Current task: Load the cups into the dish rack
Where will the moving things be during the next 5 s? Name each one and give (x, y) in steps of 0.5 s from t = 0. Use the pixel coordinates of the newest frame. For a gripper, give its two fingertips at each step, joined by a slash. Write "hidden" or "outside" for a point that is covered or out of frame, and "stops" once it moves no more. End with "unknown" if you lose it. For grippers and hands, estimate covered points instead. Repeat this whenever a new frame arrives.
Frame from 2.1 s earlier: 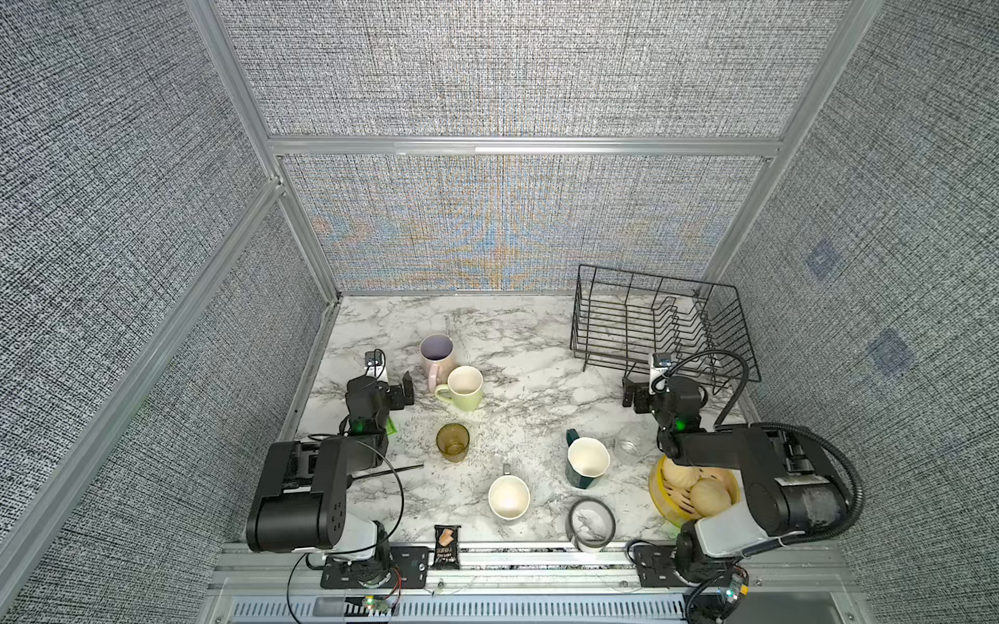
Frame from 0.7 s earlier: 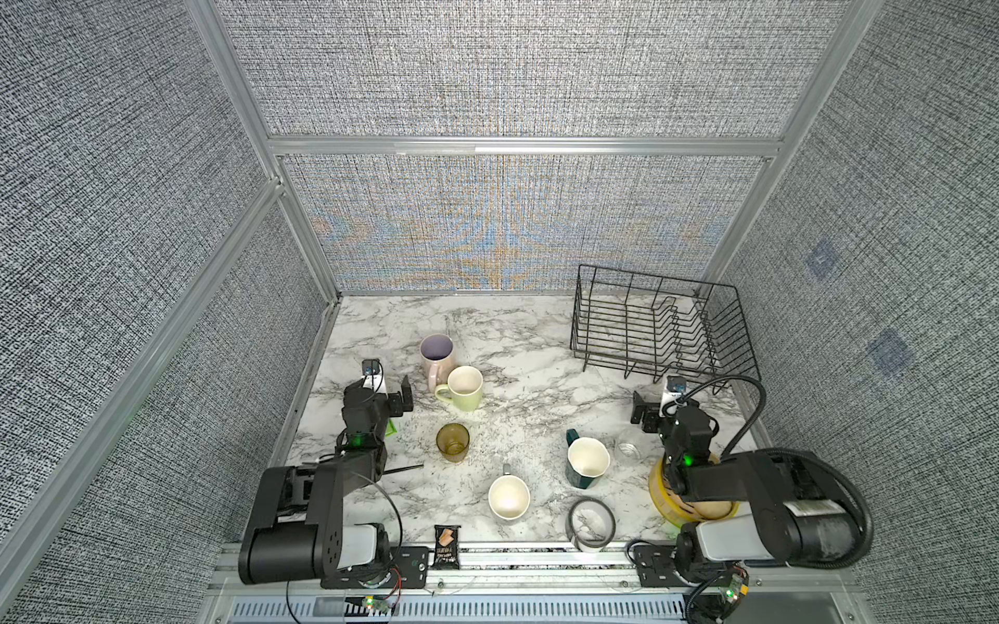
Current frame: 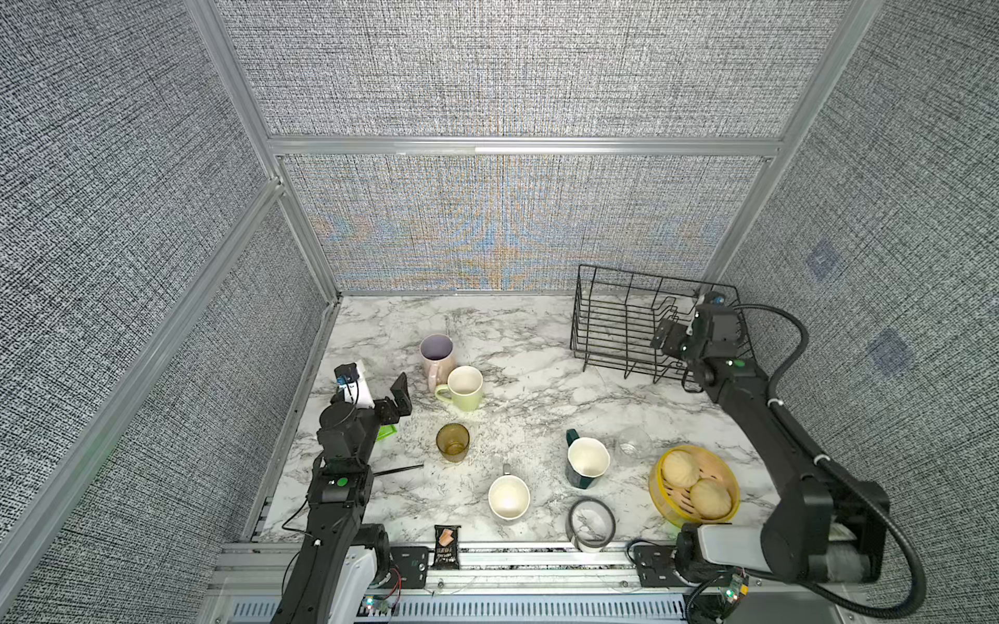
black wire dish rack: (660, 328) (660, 328) (658, 328) (637, 329) (613, 333) (607, 335) (607, 335) (606, 336) (599, 340) (585, 346) (582, 348)
robot's left gripper: (361, 382)/(403, 375) (363, 403)/(402, 392) (360, 404)/(399, 391) (356, 408)/(394, 391) (356, 409)/(394, 392) stops
robot's right gripper: (661, 328)/(702, 342) (662, 336)/(691, 345) (661, 349)/(679, 353) (637, 353)/(646, 352) (595, 363)/(602, 360) (610, 344)/(643, 345) (611, 329)/(638, 344) (616, 340)/(627, 345) (609, 343)/(619, 345) (600, 345)/(609, 343) (591, 342)/(600, 339)

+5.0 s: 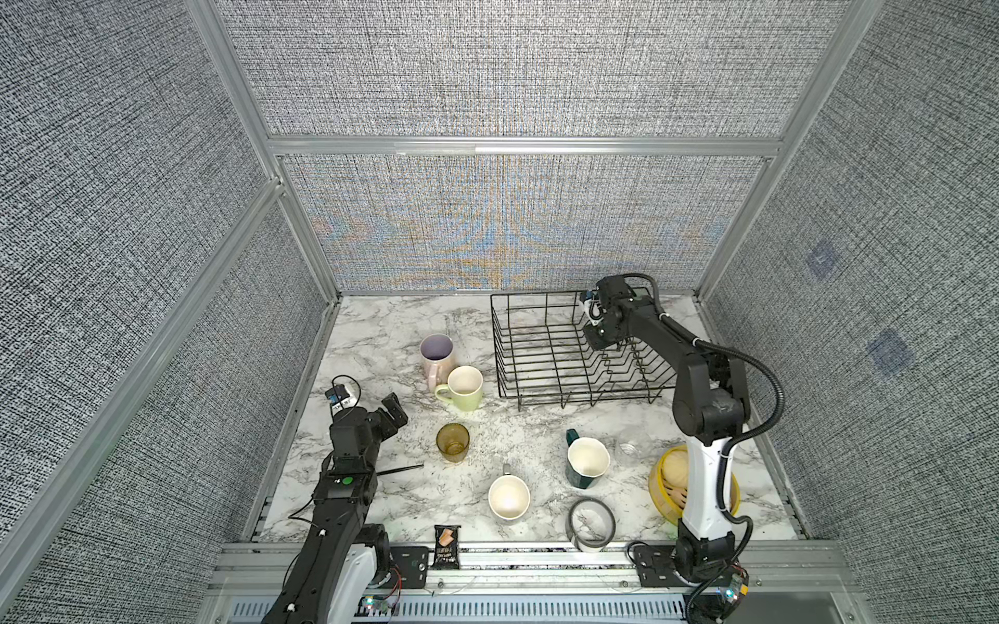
clear glass cup: (629, 446) (629, 446) (629, 446) (629, 446) (629, 446) (629, 446) (629, 446) (629, 446) (615, 419) (579, 385) (554, 383)
robot's left gripper: (358, 416)/(393, 396) (357, 416)/(393, 395) (353, 421)/(385, 396) (365, 415)/(397, 392) (362, 418)/(394, 394) (360, 419)/(392, 395) (360, 420)/(392, 395) (360, 419)/(392, 394) (381, 387)/(411, 368) (460, 371)/(474, 362) (512, 375)/(519, 372)
robot's right gripper: (590, 343)/(599, 339) (581, 332)/(596, 325) (603, 338)/(624, 333) (629, 410)/(655, 409) (625, 443)/(649, 445) (622, 439)/(641, 441) (636, 426)/(662, 429) (635, 445)/(640, 445) (635, 411)/(636, 411) (590, 386)/(591, 386) (562, 385)/(562, 385)

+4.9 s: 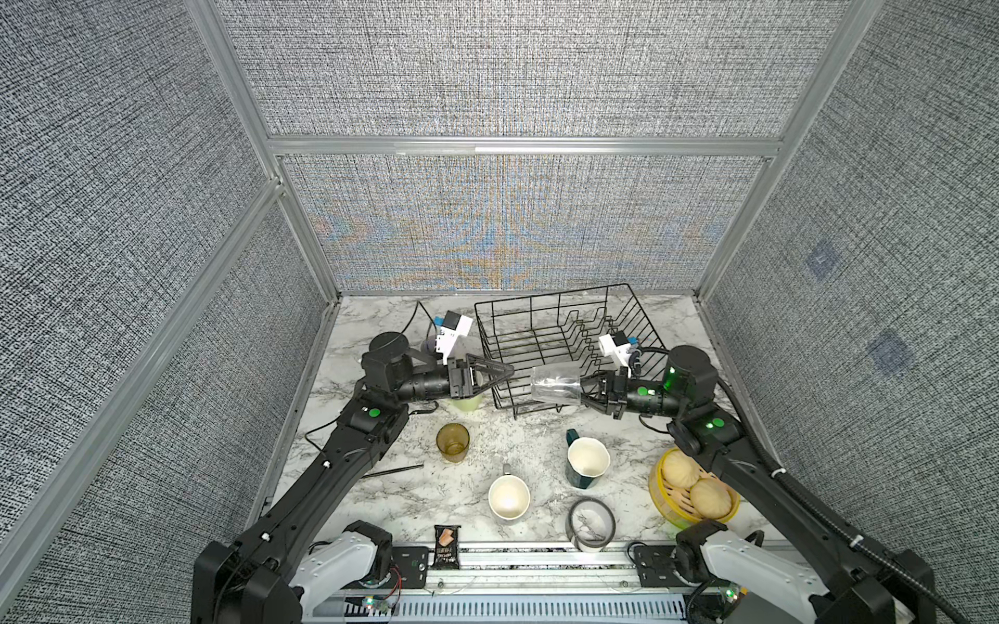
clear glass cup: (556, 384) (545, 381) (540, 377) (539, 370) (531, 352) (516, 332) stops
robot's left gripper: (504, 375)/(512, 371) (534, 380)/(542, 376) (540, 379)/(546, 374) (540, 374)/(548, 371) (526, 350)/(546, 350) (507, 322)/(532, 326) (505, 328)/(528, 335) (500, 334)/(522, 343) (496, 333)/(519, 343) (496, 330)/(520, 341) (497, 321)/(522, 331)
robot's right gripper: (565, 387)/(565, 387) (548, 381)/(548, 382) (542, 379)/(542, 379) (548, 375)/(546, 379) (585, 375)/(590, 384) (606, 425)/(630, 430) (601, 440)/(624, 439) stops

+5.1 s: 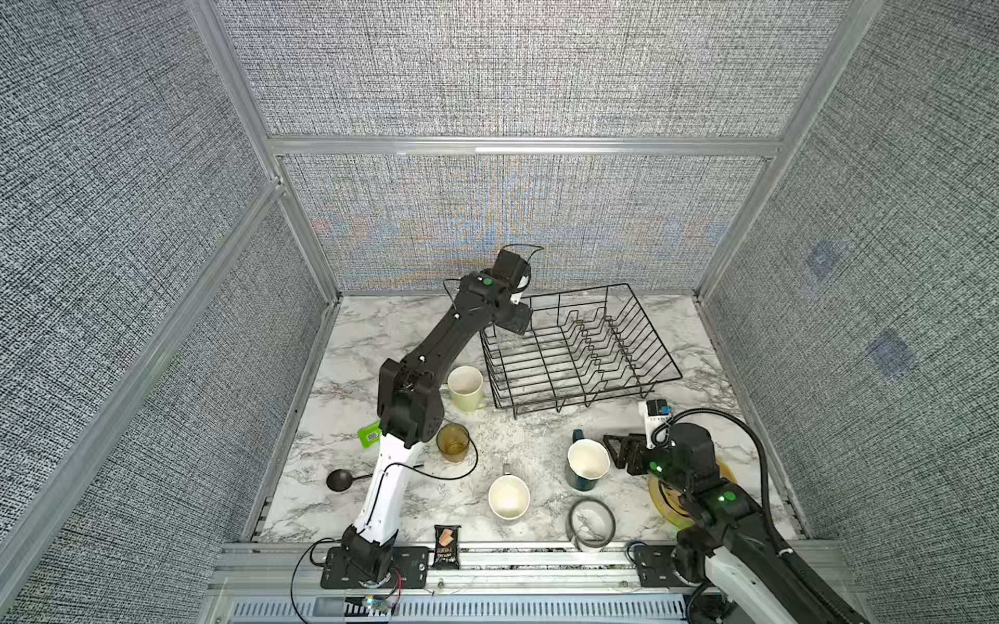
pink mug with purple interior: hidden (439, 360) (439, 360) (439, 360) (437, 360) (428, 356) (464, 355) (507, 354) (549, 353) (563, 354) (564, 347)
robot's left gripper: (497, 314)/(523, 324) (457, 322)/(489, 330) (401, 353)/(435, 352) (402, 359)/(423, 353) (417, 360)/(423, 358) (408, 356)/(411, 355) (434, 346)/(437, 344) (490, 347)/(492, 346) (533, 353)/(535, 352) (549, 355)/(550, 354) (549, 347)/(550, 346)
robot's right gripper: (603, 439)/(627, 437) (604, 438)/(627, 436) (605, 438)/(629, 436) (605, 438)/(629, 438) (605, 438)/(629, 437) (607, 436)/(632, 436) (608, 413)/(633, 408) (585, 404)/(591, 402) (571, 405)/(568, 398) (550, 387)/(544, 384) (545, 372)/(542, 371)

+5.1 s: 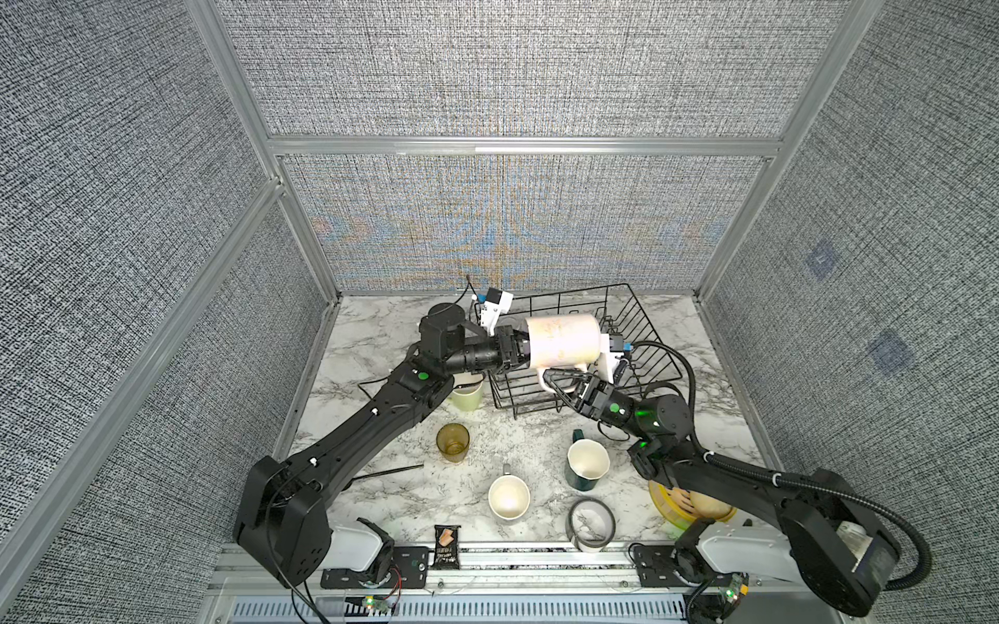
pink mug with purple interior: (564, 346) (564, 344) (566, 324) (554, 310) (542, 309) (541, 311) (543, 316) stops
robot's left gripper: (549, 346)/(550, 345) (548, 351)/(554, 346) (508, 353)/(526, 342) (426, 385)/(464, 371) (401, 413)/(445, 401) (403, 414)/(446, 403) (402, 413)/(446, 403) (404, 417)/(447, 406) (409, 420)/(451, 409) (416, 419)/(457, 407) (427, 404)/(462, 391)
robot's right gripper: (545, 372)/(542, 371) (546, 370)/(544, 370) (558, 353)/(558, 353) (546, 341)/(550, 341) (544, 335)/(549, 334) (544, 331)/(550, 330) (546, 333)/(551, 331) (550, 340)/(556, 338) (550, 331)/(561, 327) (563, 322)/(576, 318) (594, 356)/(625, 350)

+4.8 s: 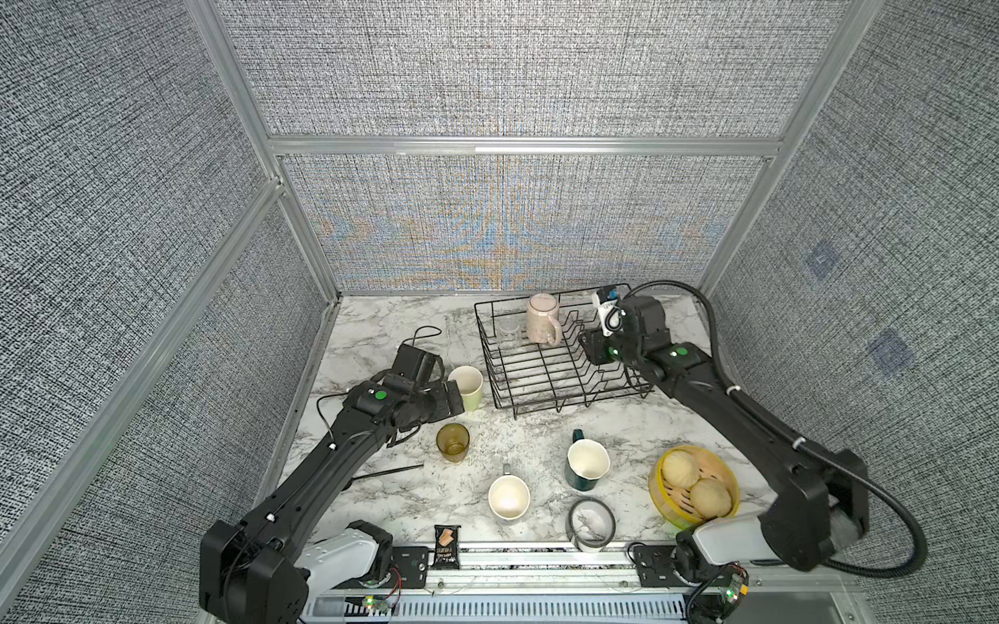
light green mug: (464, 388) (464, 388) (464, 388) (462, 389) (459, 388) (464, 381) (488, 375) (514, 370) (527, 373) stops
robot's left gripper: (422, 413)/(460, 400) (433, 397)/(464, 383) (438, 397)/(465, 384) (447, 397)/(456, 393) (443, 396)/(446, 395) (448, 386)/(452, 385) (478, 379)/(481, 377) (504, 377)/(506, 375) (517, 378)/(518, 377) stops
robot's right gripper: (580, 337)/(598, 333) (616, 377)/(658, 375) (611, 388)/(651, 385) (612, 393)/(651, 390) (612, 393)/(650, 389) (598, 391)/(630, 386) (585, 387)/(599, 394) (548, 384)/(550, 405) (526, 360)/(524, 387) (519, 357)/(517, 381) (520, 357)/(518, 377)

